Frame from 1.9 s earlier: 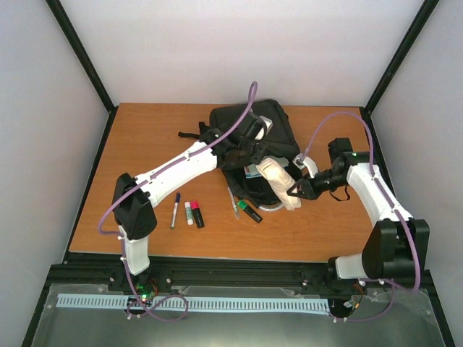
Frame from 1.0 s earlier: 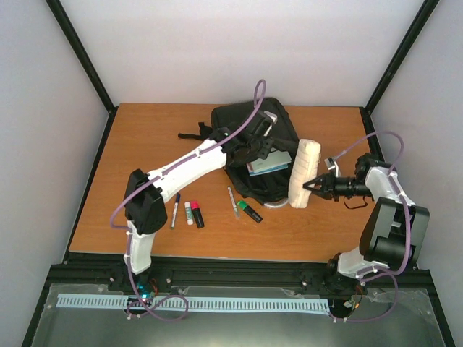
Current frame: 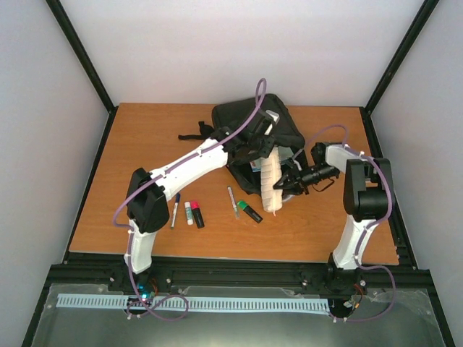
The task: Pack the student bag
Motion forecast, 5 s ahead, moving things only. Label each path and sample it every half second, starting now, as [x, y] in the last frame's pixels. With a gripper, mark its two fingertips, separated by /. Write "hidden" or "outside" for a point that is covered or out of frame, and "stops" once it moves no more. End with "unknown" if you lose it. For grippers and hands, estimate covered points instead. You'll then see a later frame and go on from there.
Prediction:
beige quilted pencil case: [271, 179] [266, 179] [271, 182] [271, 182] [268, 175] [262, 167] hidden hidden [257, 160] hidden hidden
robot's left gripper: [267, 140]/[267, 141] [262, 143]/[262, 144] [261, 146]/[261, 146] [262, 146]/[262, 146] [262, 146]/[262, 147] [265, 146]/[265, 146] [267, 147]/[268, 147] [267, 147]/[267, 147] [266, 147]/[266, 147] [261, 154]/[270, 160] [234, 166]/[254, 178]
robot's right gripper: [274, 188]/[276, 191] [272, 185]/[280, 190] [279, 192]/[290, 188] [275, 217]/[284, 199] [276, 201]/[278, 194] [270, 191]/[270, 186] [257, 177]/[258, 173] [251, 170]/[255, 159] [263, 185]/[269, 169] [310, 184]/[321, 175] [322, 193]/[335, 188]

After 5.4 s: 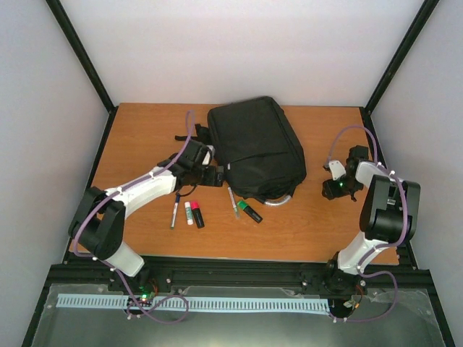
robot's left gripper: [203, 176]/[226, 177] [211, 180]/[226, 183] [216, 176]/[227, 180] [222, 178]/[223, 178] [217, 181]/[217, 181] [229, 189]/[229, 189] [239, 198]/[240, 198] [254, 201]/[254, 201] [261, 202]/[262, 203] [240, 170]/[263, 185] [212, 166]/[238, 168]
robot's right gripper: [323, 195]/[335, 192] [300, 159]/[311, 153] [255, 148]/[262, 143] [256, 149]/[263, 146] [257, 149]/[264, 146] [257, 148]/[264, 146] [257, 148]/[264, 146] [257, 148]/[264, 146] [259, 147]/[267, 145] [277, 161]/[287, 154] [266, 206]/[271, 199]

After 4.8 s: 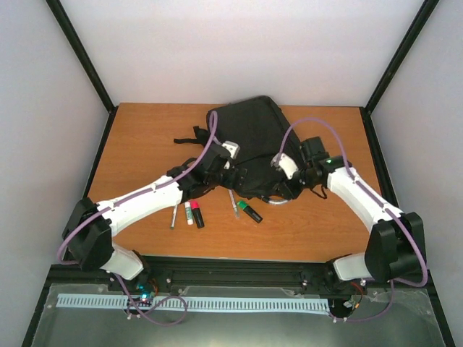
robot's left gripper: [221, 164]/[246, 173] [213, 185]/[238, 179] [213, 191]/[237, 186] [223, 184]/[237, 174] [232, 190]/[241, 180] [243, 181]/[244, 179] [248, 175]/[248, 175] [251, 172]/[251, 172] [251, 172]/[251, 171] [251, 172]/[251, 172] [241, 179]/[241, 179]
robot's right gripper: [272, 192]/[279, 184] [261, 204]/[267, 197] [261, 203]/[268, 195] [262, 206]/[270, 197] [260, 202]/[270, 193] [267, 200]/[277, 192] [270, 198]/[281, 189] [271, 195]/[281, 188] [272, 190]/[279, 185] [276, 186]/[277, 185] [305, 190]/[305, 189]

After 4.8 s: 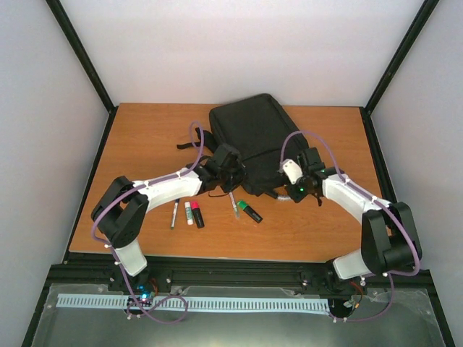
black backpack: [259, 145] [258, 146] [258, 147] [259, 147] [265, 146] [270, 145] [270, 145] stops
robot's left gripper: [245, 176]/[245, 176] [239, 180]/[239, 180] [227, 188]/[244, 181] [215, 178]/[237, 169] [228, 162]/[249, 156] [213, 156]/[238, 150] [226, 180]/[240, 171] [243, 185]/[252, 178] [252, 179]/[252, 179] stops
robot's right gripper: [291, 190]/[292, 189] [316, 184]/[316, 183] [301, 185]/[309, 178] [293, 152]/[306, 148] [290, 171]/[299, 169] [301, 169]/[314, 165] [278, 199]/[286, 192] [274, 203]/[282, 197] [275, 197]/[284, 191] [280, 191]/[282, 189] [294, 194]/[295, 193]

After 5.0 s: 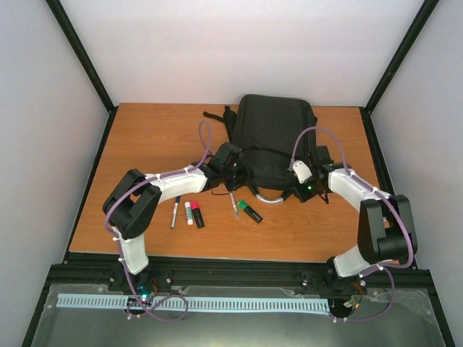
robot's left gripper: [252, 178]/[252, 178] [251, 179]/[251, 179] [251, 182]/[251, 182] [251, 183]/[252, 183] [245, 185]/[259, 183] [218, 165]/[243, 171] [183, 164]/[212, 171] [163, 167]/[193, 167] [200, 145]/[227, 143] [222, 122]/[245, 117] [235, 134]/[256, 129]
robot's right gripper: [296, 194]/[297, 194] [313, 191]/[314, 190] [320, 177]/[321, 176] [320, 172]/[321, 171] [325, 159]/[336, 155] [310, 139]/[332, 128] [300, 164]/[318, 153] [301, 167]/[319, 153] [308, 152]/[329, 146] [309, 157]/[327, 152] [308, 161]/[324, 156]

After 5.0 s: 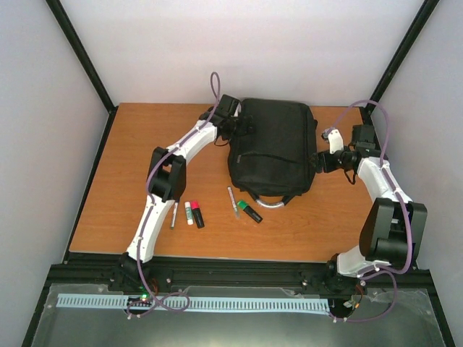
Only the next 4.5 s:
black backpack: [273, 148] [296, 156] [297, 162] [297, 168] stops
green-capped black highlighter: [250, 211] [250, 211] [250, 211] [247, 212] [247, 212] [247, 212] [247, 212] [247, 212] [242, 212] [239, 210]
silver pen: [233, 202] [233, 202] [233, 202] [233, 202] [233, 202] hidden hidden hidden hidden [221, 204]
robot's left gripper: [236, 134]/[256, 129] [254, 146]/[275, 145] [227, 159]/[250, 158] [219, 178]/[241, 176] [227, 199]/[242, 201] [239, 207]/[254, 211] [237, 206]/[256, 212] [236, 207]/[256, 215] [217, 212]/[237, 220] [223, 207]/[241, 217]
robot's right gripper: [308, 161]/[324, 156] [321, 162]/[335, 159] [325, 178]/[328, 178] [323, 183]/[332, 177] [302, 171]/[312, 164] [300, 175]/[312, 169] stops

